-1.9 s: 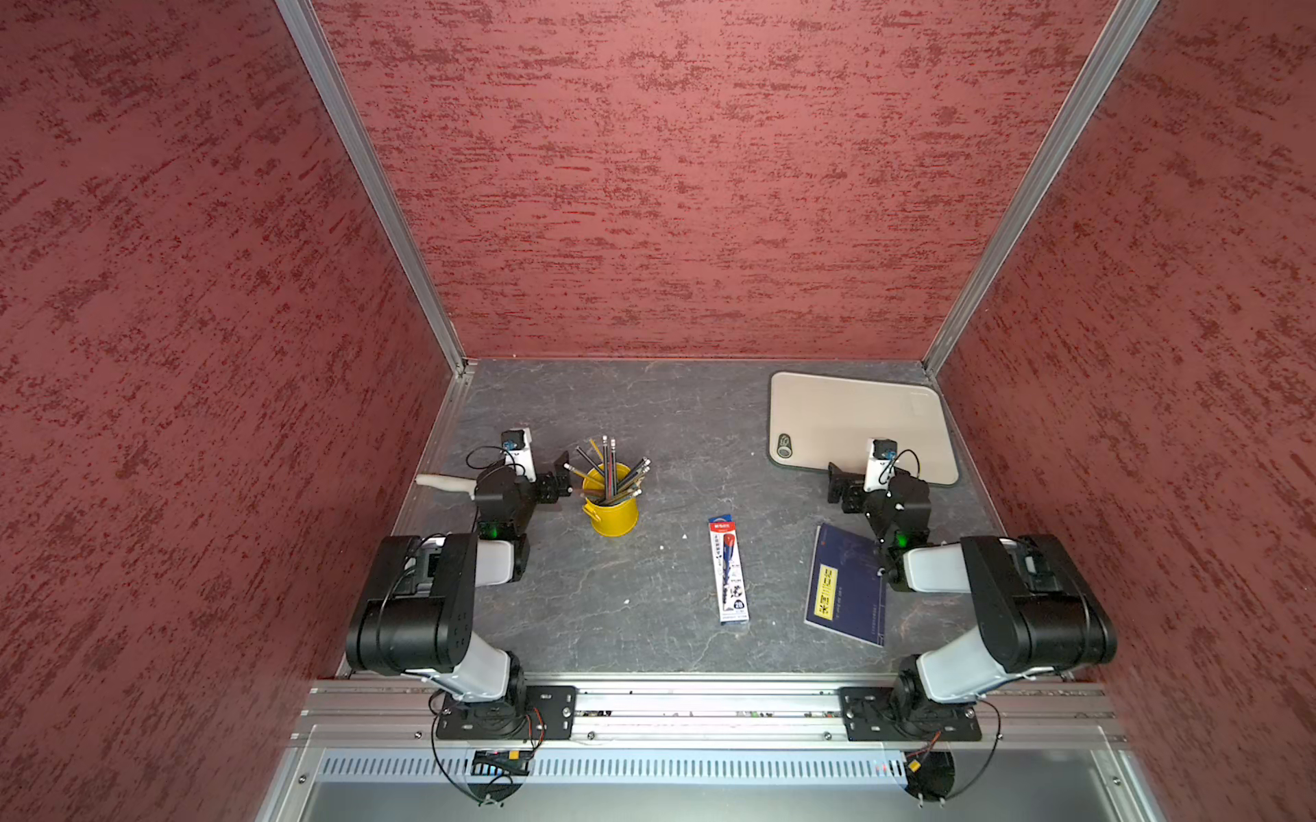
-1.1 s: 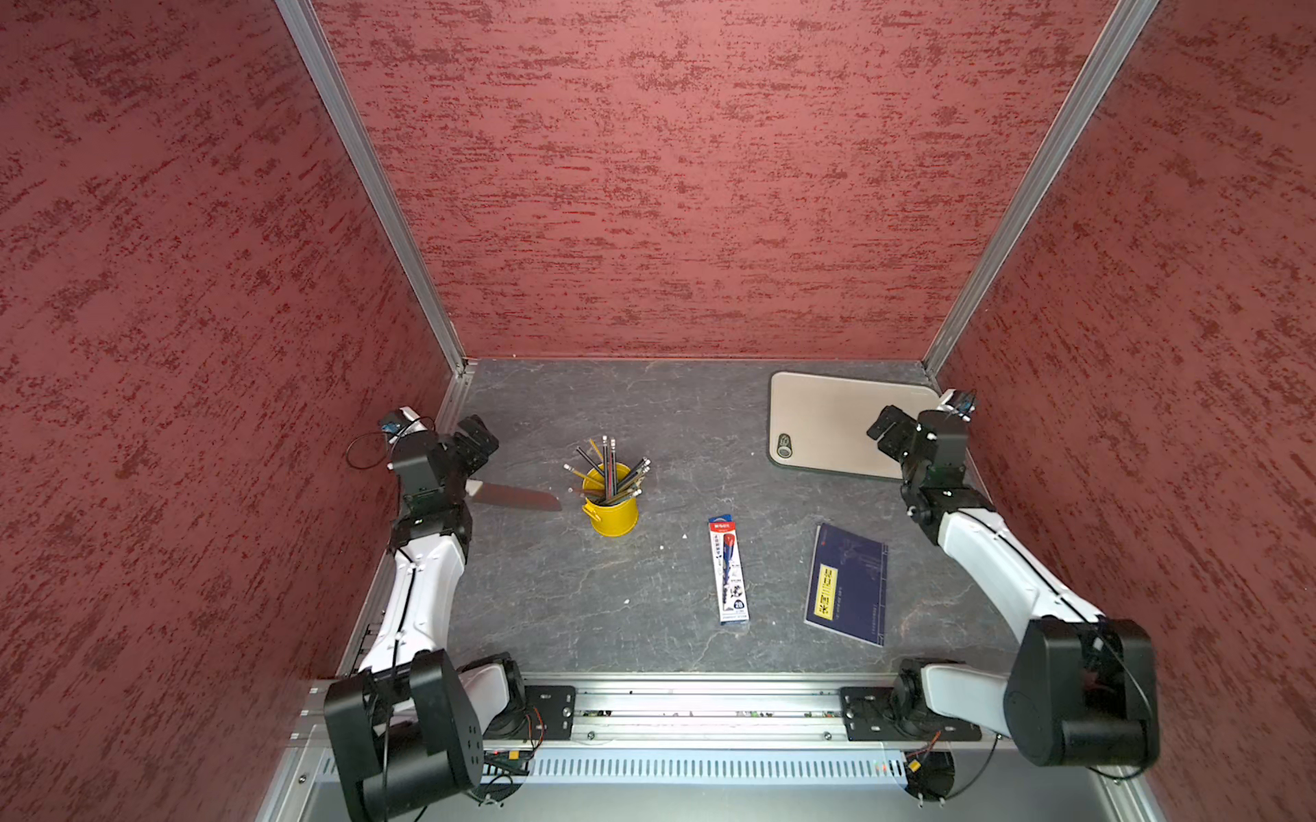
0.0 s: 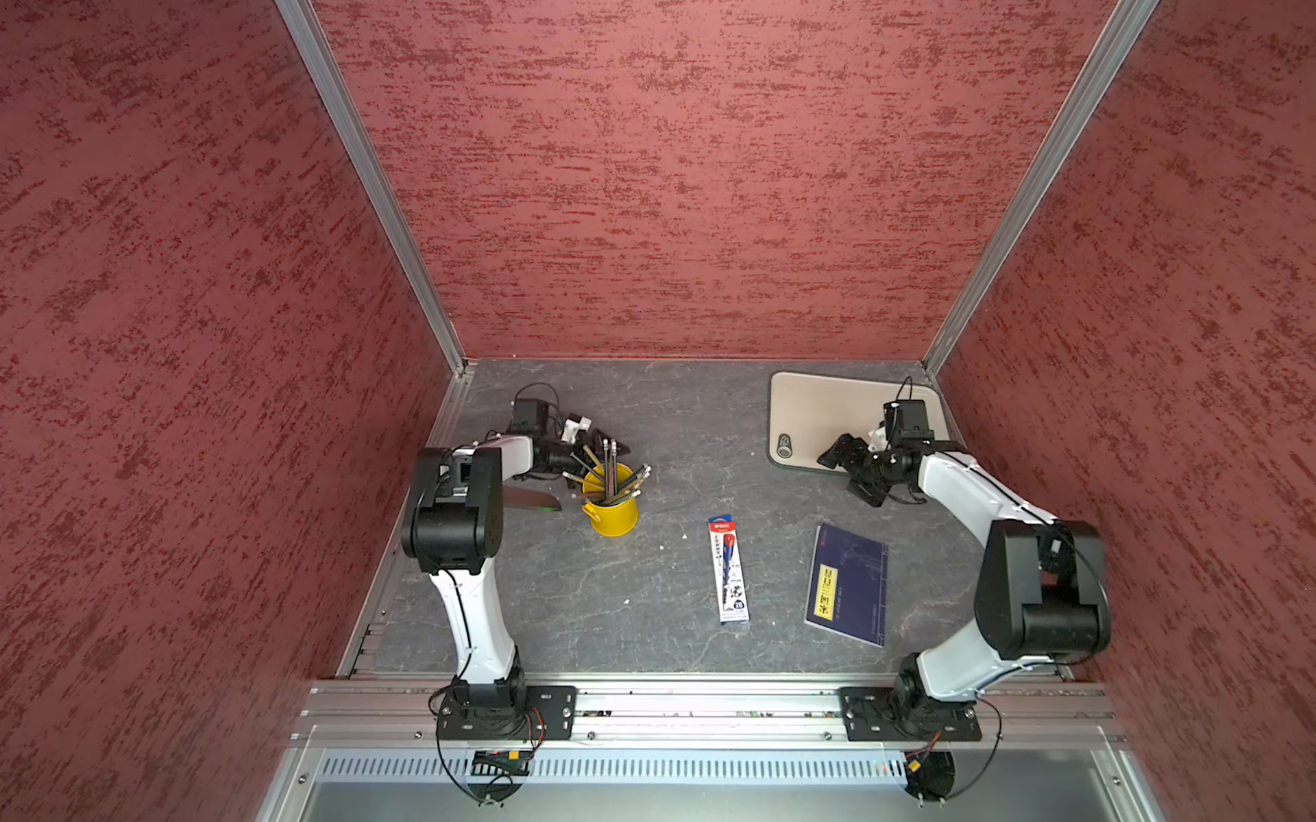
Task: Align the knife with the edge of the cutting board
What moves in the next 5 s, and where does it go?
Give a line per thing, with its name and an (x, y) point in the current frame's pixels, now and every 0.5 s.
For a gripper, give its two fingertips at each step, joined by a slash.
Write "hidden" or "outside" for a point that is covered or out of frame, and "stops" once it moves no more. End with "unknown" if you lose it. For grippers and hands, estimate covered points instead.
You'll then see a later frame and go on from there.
beige cutting board: (862, 425) (862, 425) (862, 425) (862, 425) (802, 441) (744, 457) (732, 460) (732, 460) (714, 451) (697, 446) (693, 446)
yellow cup of pencils: (611, 499) (634, 546) (651, 576) stops
robot's left gripper: (618, 472)/(629, 450) (619, 519)/(629, 498) (632, 549)/(645, 529) (620, 543)/(634, 521) (570, 522)/(585, 496) (567, 519)/(583, 492) (614, 479)/(633, 457) (619, 472)/(640, 453) (615, 483)/(638, 464) (598, 482)/(620, 462) (596, 482)/(618, 463)
robot's right gripper: (820, 459)/(849, 487) (811, 470)/(839, 497) (770, 437)/(799, 455) (755, 437)/(783, 453) (707, 452)/(734, 463) (626, 471)/(658, 478) (791, 413)/(826, 434) (809, 466)/(845, 489) (778, 449)/(808, 470) (758, 442)/(788, 460) (756, 442)/(787, 461)

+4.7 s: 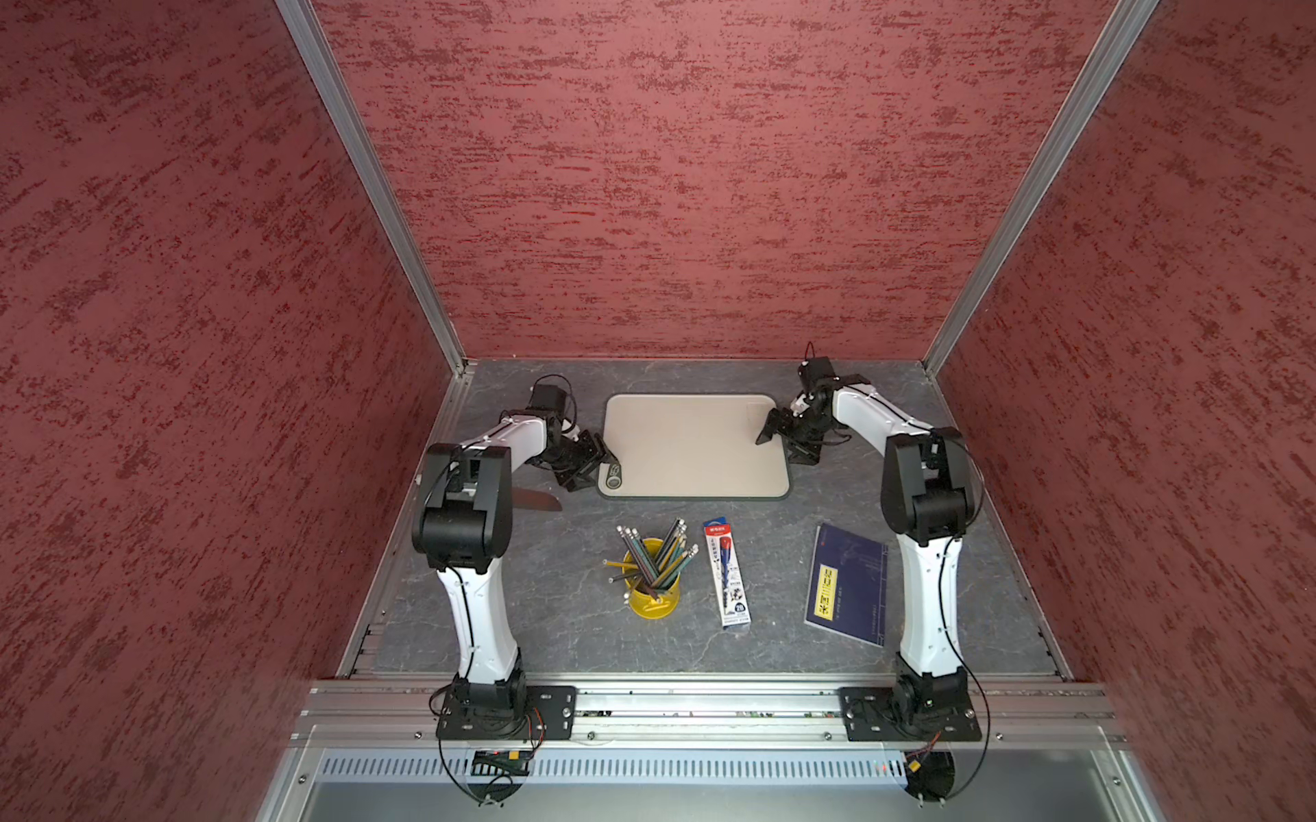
kitchen knife with white handle: (493, 493) (493, 493) (493, 493) (493, 493) (493, 493) (493, 493) (493, 493) (493, 496) (495, 521) (508, 571) (508, 571)
robot's left gripper: (596, 482)/(618, 462) (596, 482)/(618, 463) (596, 482)/(618, 463) (600, 485)/(623, 466) (599, 486)/(627, 463) (577, 457)/(609, 431) (472, 473)/(502, 440) (466, 462)/(493, 438) (469, 512)/(494, 488) (529, 541)/(555, 512) (481, 571)/(503, 533)
robot's right gripper: (756, 442)/(787, 461) (756, 442)/(787, 461) (755, 442)/(788, 461) (758, 444)/(792, 463) (760, 444)/(796, 465) (778, 416)/(815, 440) (775, 447)/(810, 474) (757, 460)/(792, 485) (756, 461)/(792, 487) (753, 456)/(786, 484) (754, 470)/(787, 499)

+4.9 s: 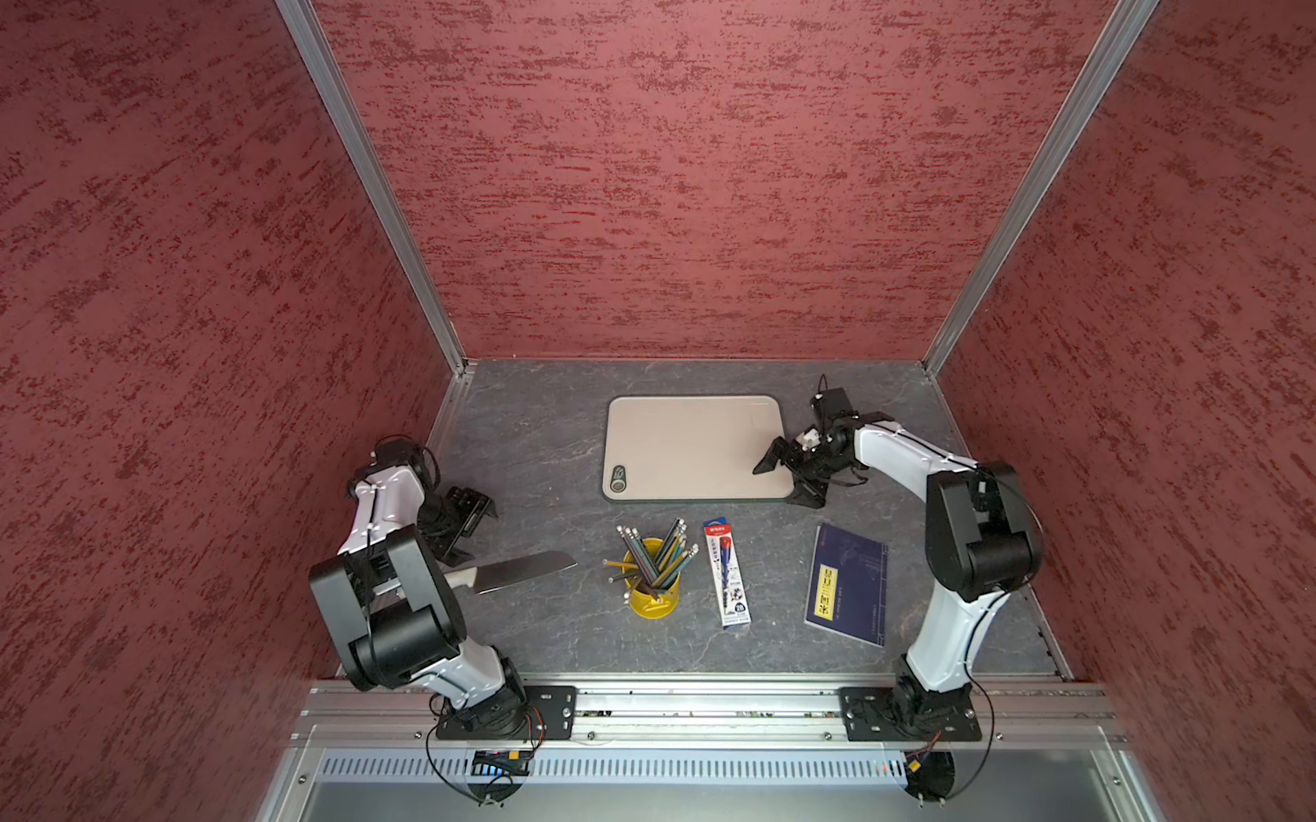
kitchen knife with white handle: (508, 571) (508, 571) (518, 563) (595, 532) (624, 518) (627, 516) (704, 518) (738, 516) stops
white, red and blue pen package: (726, 571) (726, 571) (726, 571) (726, 571) (726, 571) (726, 571) (735, 571) (753, 573) stops
robot's left gripper: (473, 555)/(496, 518) (469, 591)/(493, 549) (486, 580)/(507, 545) (578, 548)/(600, 526) (553, 515)/(575, 490) (535, 529)/(548, 513) (613, 524)/(623, 515) (629, 509)/(640, 498) (591, 517)/(602, 504) (580, 531)/(592, 518) (580, 533)/(592, 520)
robot's right gripper: (755, 471)/(787, 500) (755, 473)/(788, 501) (756, 475)/(790, 503) (757, 473)/(791, 501) (757, 476)/(791, 504) (758, 478)/(791, 506) (758, 479)/(792, 506) (769, 482)/(806, 512) (713, 493)/(745, 529) (682, 517)/(709, 548) (691, 524)/(710, 550)

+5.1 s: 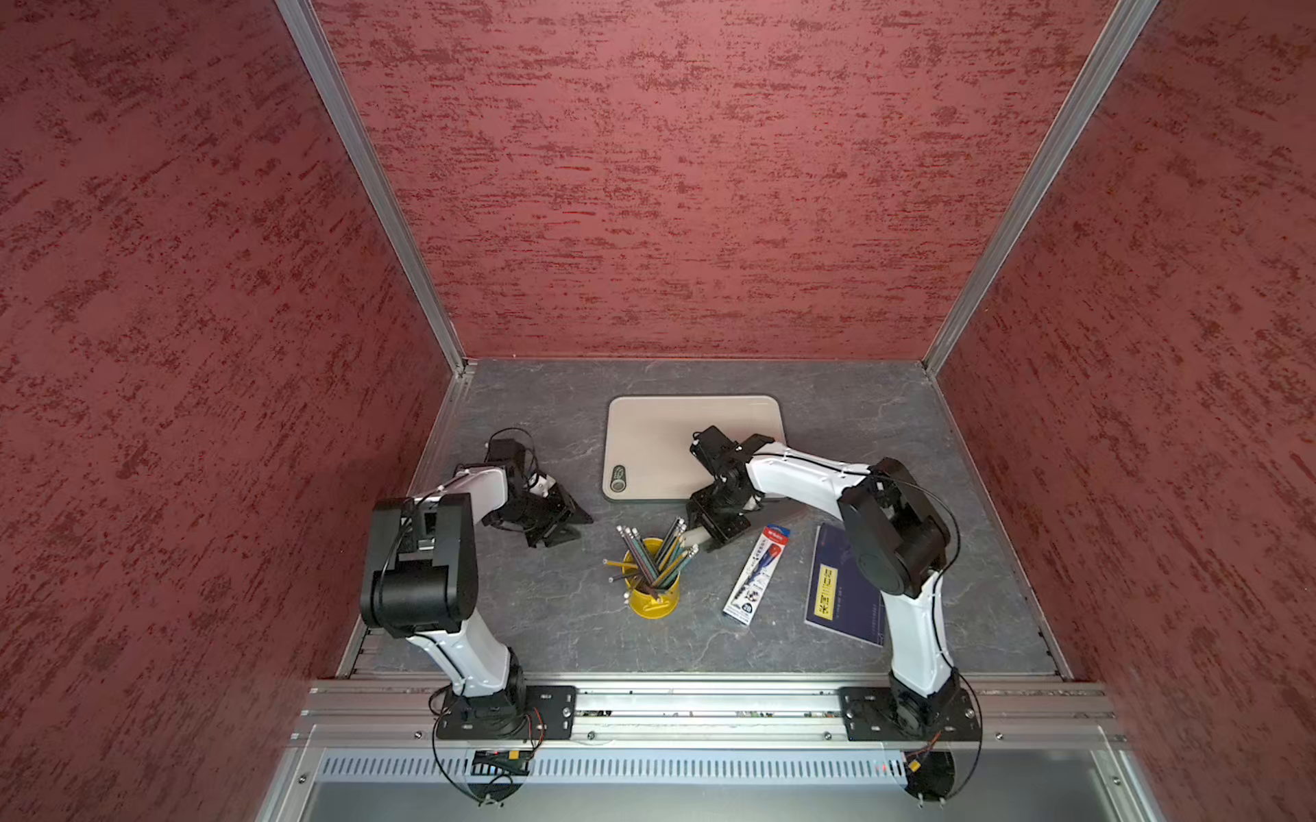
kitchen knife with white handle: (742, 524) (751, 525) (763, 508) (782, 498) (802, 503) (804, 526) (785, 522) (788, 520) (794, 506) (779, 492) (766, 485)
robot's right gripper: (695, 528)/(712, 549) (717, 531)/(726, 542) (731, 509)/(739, 523) (755, 500)/(767, 510) (794, 527)/(810, 531) (798, 556)/(814, 558) (773, 554)/(788, 556) (774, 551)/(788, 556) (782, 528)/(797, 530) (771, 523)/(785, 522) (760, 514)/(774, 512)

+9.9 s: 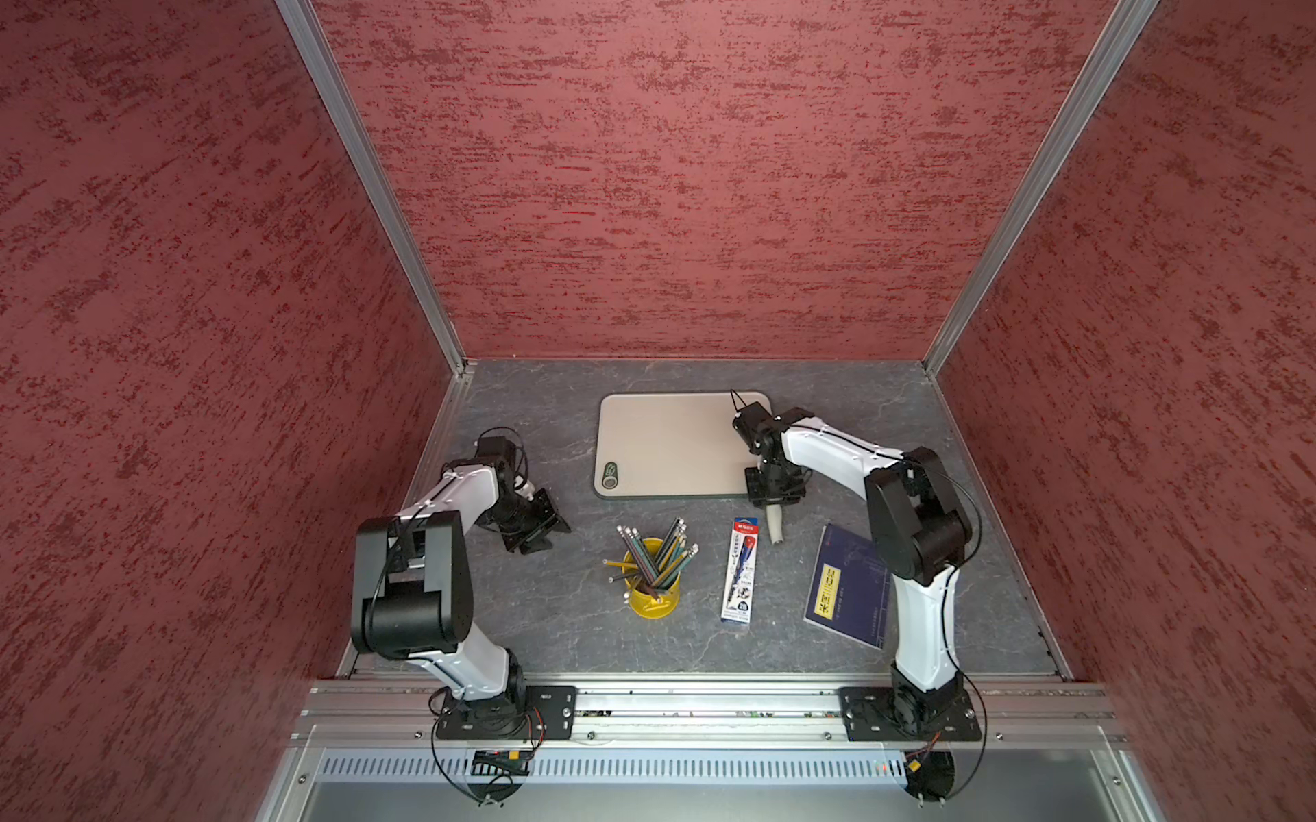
robot's left gripper: (551, 544)/(569, 530) (551, 545)/(569, 531) (551, 545)/(569, 531) (552, 545)/(569, 531) (552, 545)/(570, 531) (552, 546)/(570, 532) (552, 547)/(570, 533) (552, 547)/(570, 533) (552, 547)/(570, 533) (541, 532)/(567, 513) (507, 461)/(558, 451)
robot's right gripper: (764, 505)/(782, 503) (765, 505)/(780, 503) (765, 508)/(779, 507) (766, 512)/(781, 512) (767, 515)/(782, 515) (767, 516)/(783, 515) (767, 516)/(782, 515) (764, 516)/(784, 515) (759, 516)/(788, 515) (760, 455)/(810, 458) (832, 420)/(888, 430)

